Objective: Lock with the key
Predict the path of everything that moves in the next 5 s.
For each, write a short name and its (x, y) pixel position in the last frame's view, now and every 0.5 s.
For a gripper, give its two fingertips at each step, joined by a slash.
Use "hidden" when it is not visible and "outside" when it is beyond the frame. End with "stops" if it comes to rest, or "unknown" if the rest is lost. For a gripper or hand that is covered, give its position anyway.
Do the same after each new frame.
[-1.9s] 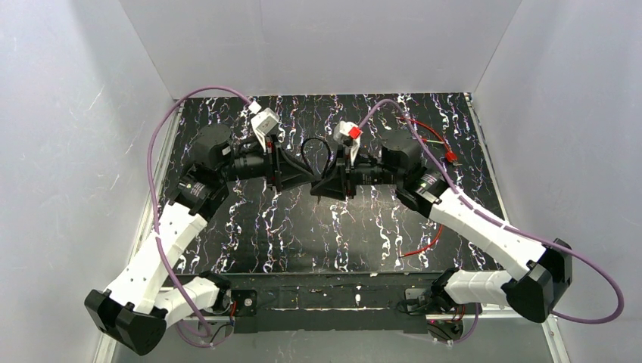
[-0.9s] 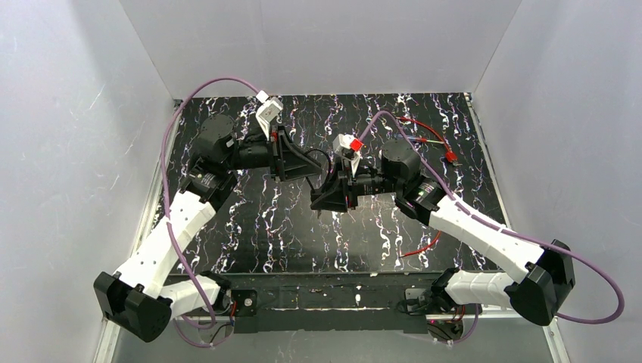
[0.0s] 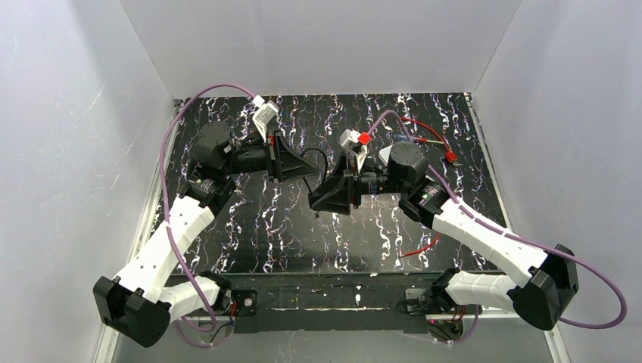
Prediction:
black cable padlock: (316, 178) (317, 174) (320, 162) (324, 150) (327, 138) (330, 132) (335, 128) (335, 125) (332, 127) stops
small silver key: (317, 215) (317, 210) (319, 197) (320, 184) (321, 171) (320, 162) (322, 154) (321, 152) (317, 154) (318, 157) (319, 160)
left gripper: (319, 169)/(318, 173) (320, 169)/(318, 173) (321, 167)/(320, 171) (322, 165)/(321, 170) (324, 164)/(322, 168) (322, 160)/(321, 165) (313, 155)/(312, 159) (313, 153)/(312, 157) (317, 153)/(316, 157) (317, 156)/(316, 160) (316, 160)/(315, 164)
right gripper: (310, 201)/(310, 209) (311, 196)/(311, 204) (313, 183)/(313, 191) (315, 170)/(315, 177) (318, 157)/(317, 163) (318, 148)/(317, 154) (320, 143)/(320, 148) (320, 141)/(319, 146) (317, 143)/(316, 148) (317, 146)/(316, 151) (319, 149)/(318, 154)

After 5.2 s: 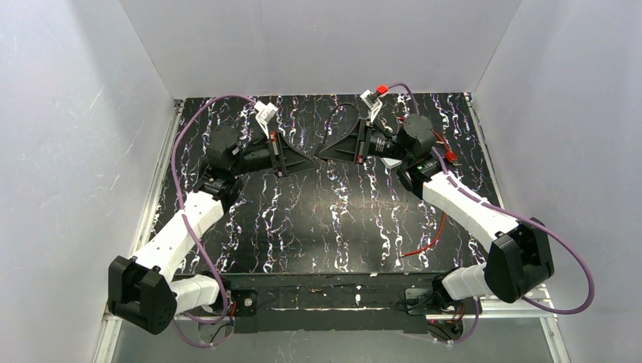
small silver key: (319, 162) (319, 166) (319, 168) (320, 166) (321, 164) (322, 165) (322, 165) (320, 165) (318, 165) (322, 173) (324, 175)
left gripper: (316, 162)/(315, 166) (316, 166)/(315, 170) (316, 169)/(315, 173) (318, 168)/(317, 173) (319, 167)/(318, 172) (321, 165)/(320, 170) (322, 163)/(321, 167) (320, 164)/(319, 168) (318, 164)/(317, 168) (323, 171)/(322, 176) (314, 176)/(316, 185)

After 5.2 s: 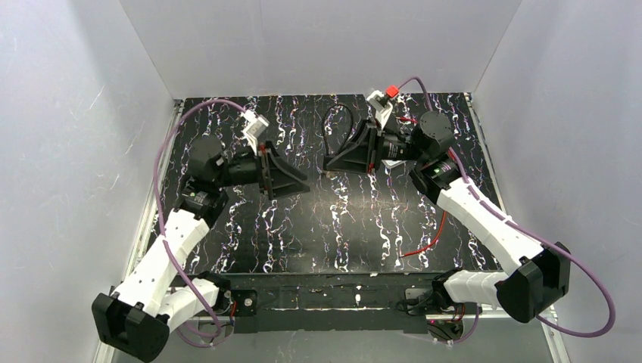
black cable padlock: (334, 139) (320, 166) (319, 166) (316, 160) (314, 150) (315, 148) (317, 145) (321, 128) (326, 112) (331, 105) (327, 105)
small silver key: (324, 175) (323, 200) (322, 200) (321, 194) (320, 184) (321, 181) (322, 178) (321, 159) (321, 143) (322, 136) (320, 137)
left gripper: (307, 178)/(310, 190) (324, 167)/(324, 180) (328, 168)/(327, 175) (327, 159)/(326, 163) (325, 147)/(324, 151) (328, 145)/(327, 149) (330, 144)/(329, 148) (317, 125)/(316, 130) (311, 122)/(311, 126) (316, 134)/(316, 138) (319, 135)/(319, 139)
right gripper: (326, 162)/(326, 168) (318, 188)/(318, 196) (315, 188)/(316, 196) (320, 177)/(321, 188) (327, 162)/(327, 176) (320, 156)/(318, 175) (315, 162)/(314, 170) (315, 147)/(315, 152) (316, 129)/(316, 134) (317, 120)/(317, 125) (314, 121)/(314, 126)

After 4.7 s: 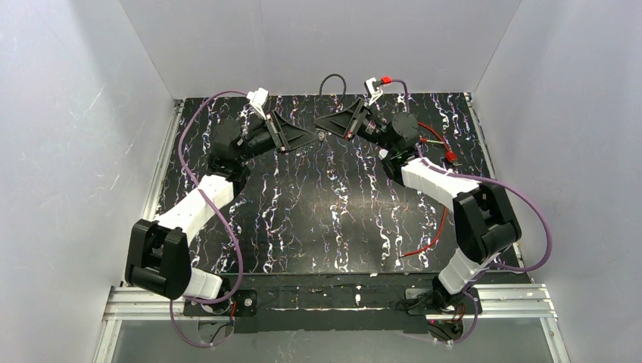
black cable padlock: (329, 105) (326, 105) (328, 105) (327, 114) (332, 107) (345, 98) (339, 127) (311, 158) (264, 194) (243, 208) (240, 208)
small silver key: (321, 136) (319, 137) (319, 137) (318, 139) (324, 134) (329, 151) (310, 149) (273, 150) (218, 152) (198, 152) (209, 157)
left gripper: (318, 134)/(318, 138) (320, 135)/(320, 139) (319, 135)/(319, 139) (320, 138)/(319, 142) (323, 135)/(323, 139) (327, 153)/(327, 157) (307, 151)/(307, 155) (270, 150)/(270, 154) (216, 151)/(215, 155) (196, 151)/(195, 155) (207, 157)/(205, 161)
right gripper: (316, 120)/(316, 125) (312, 121)/(312, 126) (313, 120)/(313, 125) (313, 127)/(313, 132) (318, 120)/(318, 125) (329, 110)/(329, 115) (326, 134)/(326, 139) (304, 164)/(305, 169) (265, 201)/(269, 206) (243, 217)/(249, 222) (257, 201)/(263, 208)

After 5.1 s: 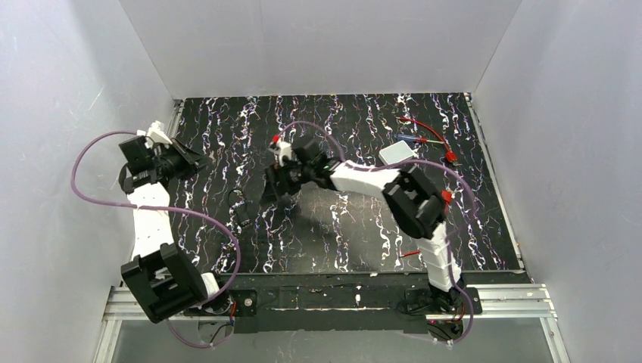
small silver key: (211, 158) (229, 185) (236, 194) stops
red cable padlock: (434, 137) (434, 137) (434, 137) (434, 137) (434, 137) (434, 137) (434, 137) (436, 135) (440, 117) (431, 92) (370, 122)
left gripper: (209, 158)/(207, 162) (229, 181)/(226, 184) (236, 191)/(231, 193) (240, 191)/(233, 193) (250, 191)/(240, 196) (259, 192)/(247, 200) (262, 193)/(249, 201) (263, 193)/(249, 201) (263, 189)/(249, 198) (261, 174)/(245, 185) (274, 168)/(253, 177)
right gripper: (261, 198)/(267, 205) (329, 177)/(340, 184) (367, 168)/(381, 177) (397, 160)/(411, 170) (424, 156)/(438, 164) (439, 157)/(453, 163) (445, 158)/(457, 161) (449, 154)/(457, 156) (454, 131)/(462, 134) (454, 115)/(462, 121) (410, 140)/(416, 146)

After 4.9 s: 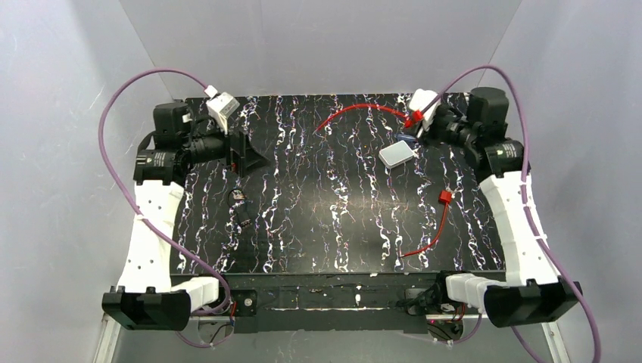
red cable padlock: (375, 114) (350, 153) (346, 159) (340, 171) (319, 185) (314, 189) (324, 187) (333, 186) (333, 180) (332, 178) (330, 171)
left gripper: (269, 163)/(248, 173) (296, 185)/(273, 192) (300, 189)/(287, 194) (296, 187)/(290, 191) (289, 187)/(286, 190) (290, 184)/(288, 188) (297, 179)/(295, 182) (303, 173)/(302, 177) (303, 162)/(302, 166) (302, 156)/(301, 160) (298, 155)/(297, 159)
right gripper: (416, 135)/(422, 141) (384, 157)/(389, 165) (383, 166)/(390, 172) (379, 185)/(395, 193) (370, 204)/(396, 213) (362, 205)/(385, 218) (354, 197)/(366, 217) (346, 188)/(346, 217) (343, 198)/(344, 217) (341, 204)/(343, 215) (339, 201)/(339, 210)

